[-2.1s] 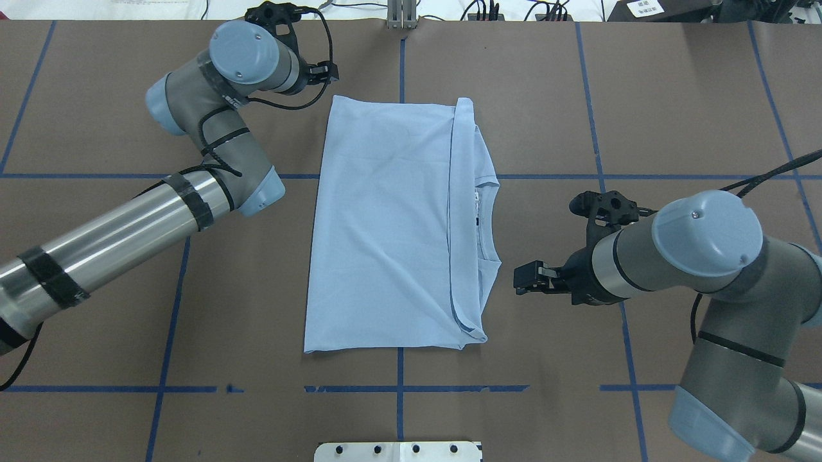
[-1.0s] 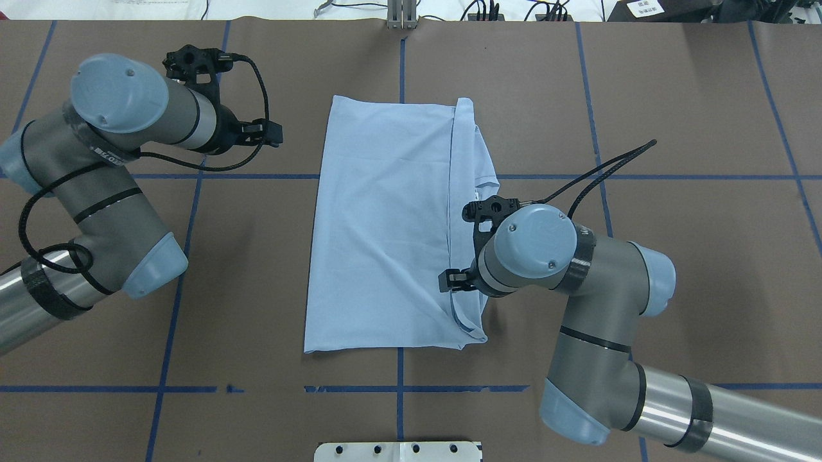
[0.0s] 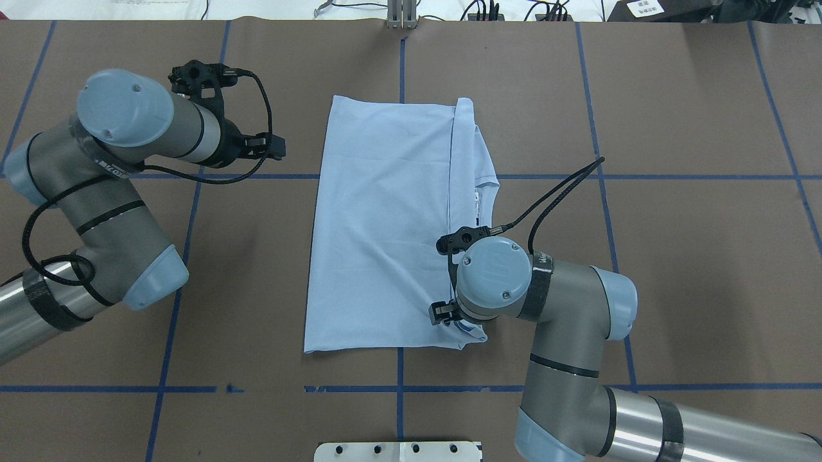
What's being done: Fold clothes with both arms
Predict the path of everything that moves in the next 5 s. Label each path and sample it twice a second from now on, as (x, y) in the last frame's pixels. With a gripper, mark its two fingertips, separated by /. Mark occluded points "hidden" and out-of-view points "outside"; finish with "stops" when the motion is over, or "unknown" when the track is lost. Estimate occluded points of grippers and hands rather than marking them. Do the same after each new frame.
robot's left gripper: (230, 157)/(278, 154) (238, 165)/(285, 162) (244, 174)/(291, 170) (250, 181)/(297, 176) (251, 185)/(298, 181) stops
robot's right gripper: (449, 316)/(496, 305) (459, 322)/(506, 310) (472, 319)/(519, 305) (481, 318)/(528, 304) (472, 316)/(520, 302) (459, 312)/(505, 298) (459, 309)/(505, 295) (468, 302)/(514, 288) (493, 292)/(539, 280) (495, 287)/(544, 273) (443, 265)/(489, 251)

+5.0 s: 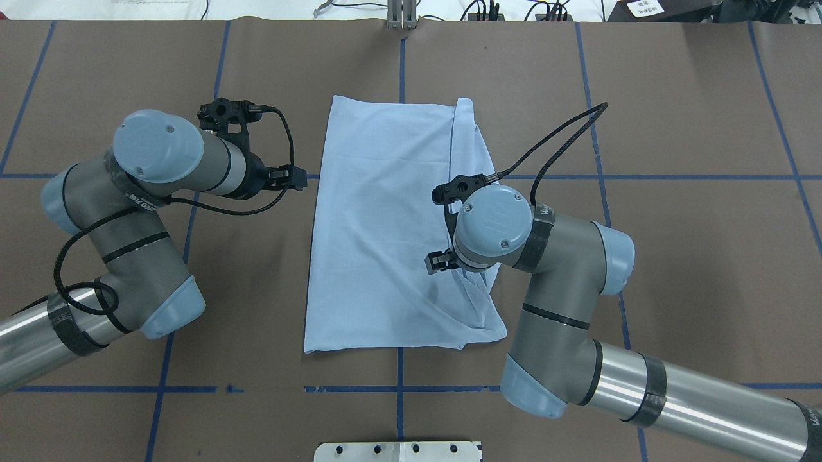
light blue T-shirt: (401, 226) (401, 226) (401, 226) (401, 226) (401, 226) (406, 228) (422, 233) (434, 236) stops
robot's right gripper: (446, 266)/(492, 253) (433, 258)/(471, 247) (444, 257)/(464, 251) (448, 259)/(464, 254) (455, 257)/(457, 256) (468, 251)/(468, 251) (518, 259)/(518, 259) (512, 241)/(538, 234) (475, 203)/(519, 190) (469, 180)/(512, 166) (477, 173)/(518, 159)

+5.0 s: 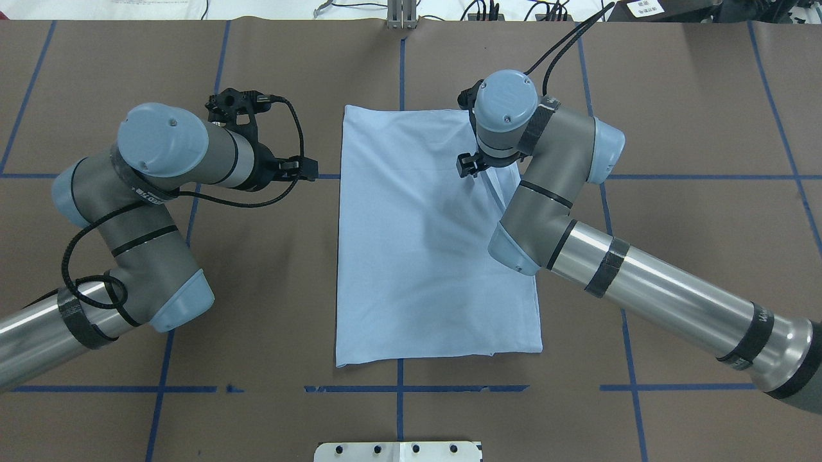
robot's left gripper: (266, 179)/(312, 175) (267, 178)/(313, 175) (268, 179)/(313, 175) (270, 178)/(316, 175) (291, 242)/(336, 224) (316, 345)/(356, 314) (328, 368)/(363, 338) (330, 362)/(358, 337) (338, 357)/(358, 340) (345, 354)/(355, 346) (349, 351)/(349, 350)
robot's right gripper: (476, 173)/(517, 159) (486, 173)/(527, 158) (514, 164)/(555, 149) (517, 157)/(559, 143) (518, 186)/(564, 180) (513, 229)/(561, 228) (512, 236)/(561, 235) (512, 236)/(560, 236) (512, 236)/(560, 236) (512, 236)/(561, 235) (498, 248)/(548, 253)

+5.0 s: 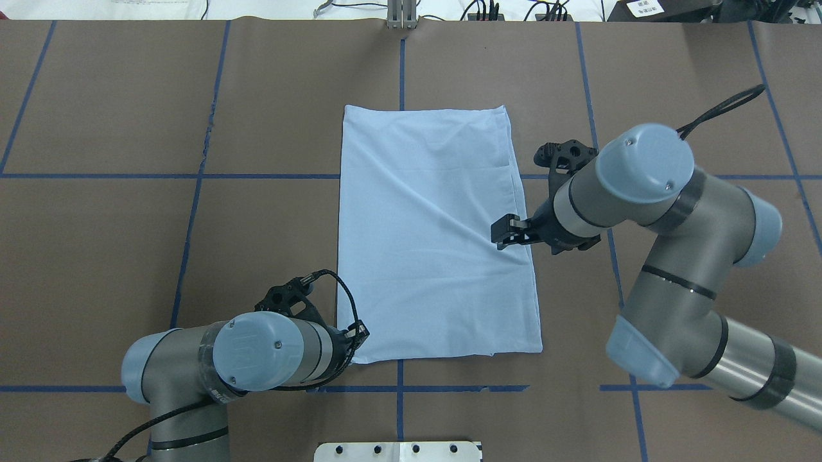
light blue T-shirt: (434, 236) (434, 236) (434, 236) (434, 236) (434, 236) (434, 236) (434, 236) (436, 238) (436, 239) (433, 241) (423, 256)
robot's left gripper: (349, 351)/(349, 350) (349, 350)/(350, 350) (350, 352)/(351, 352) (351, 353)/(352, 353) (352, 353)/(352, 353) (353, 353)/(354, 353) (354, 354)/(354, 353) (354, 354)/(354, 354) (354, 354)/(354, 354) (353, 354)/(353, 354) (344, 376)/(344, 376)
robot's right gripper: (501, 245)/(551, 248) (470, 293)/(519, 307) (480, 318)/(526, 339) (482, 339)/(529, 359) (471, 340)/(518, 361) (474, 340)/(520, 361) (478, 341)/(516, 359) (482, 344)/(507, 355) (489, 343)/(492, 344) (481, 338)/(484, 339) (468, 345)/(471, 346)

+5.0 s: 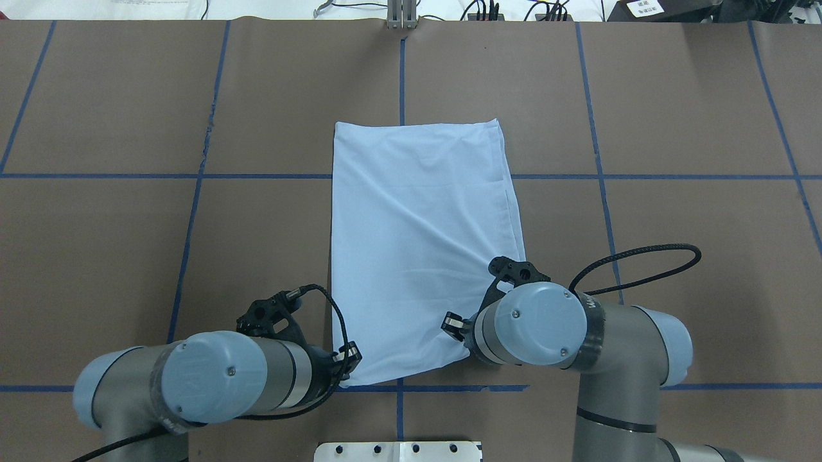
light blue T-shirt: (425, 252) (401, 301) (399, 286) (400, 264) (399, 252) (399, 241) stops
robot's left gripper: (345, 371)/(345, 371) (331, 434)/(331, 434) (329, 404)/(330, 404) (331, 313)/(331, 312) (323, 255)/(324, 254) (317, 188)/(319, 186) (285, 161)/(315, 140) (245, 160)/(287, 137) (235, 164)/(278, 142) stops
robot's right gripper: (470, 342)/(473, 344) (456, 393)/(459, 394) (456, 364)/(460, 365) (447, 278)/(450, 279) (435, 225)/(438, 227) (423, 179)/(428, 182) (415, 134)/(448, 154) (407, 156)/(449, 177) (409, 201)/(453, 215) (422, 199)/(467, 206) (449, 181)/(494, 182)

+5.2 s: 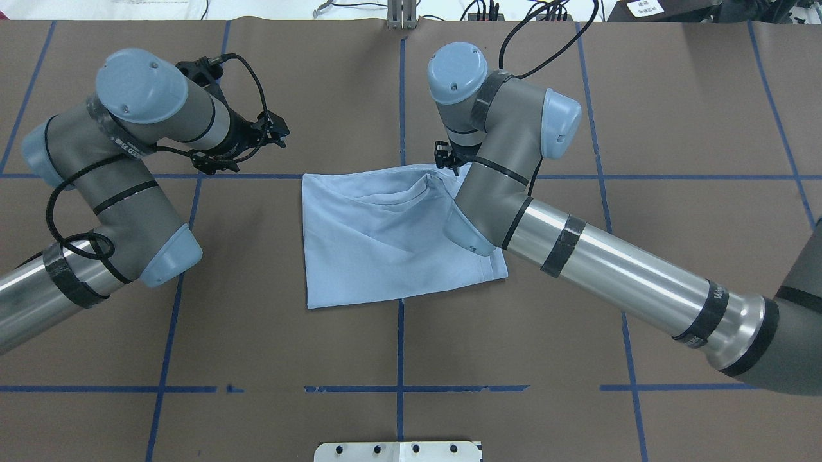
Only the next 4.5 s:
robot's left gripper: (238, 165)/(281, 144) (236, 160)/(279, 139) (227, 150)/(272, 131) (226, 151)/(271, 132) (225, 152)/(270, 133) (224, 153)/(269, 135) (223, 152)/(268, 134) (173, 124)/(220, 111) (2, 74)/(57, 80) outside
robot's right gripper: (459, 173)/(504, 171) (474, 144)/(519, 140) (466, 162)/(514, 159) (455, 203)/(503, 201) (452, 202)/(497, 198) (461, 190)/(505, 185) (475, 164)/(520, 158) (510, 112)/(558, 107) (648, 84)/(698, 80) outside

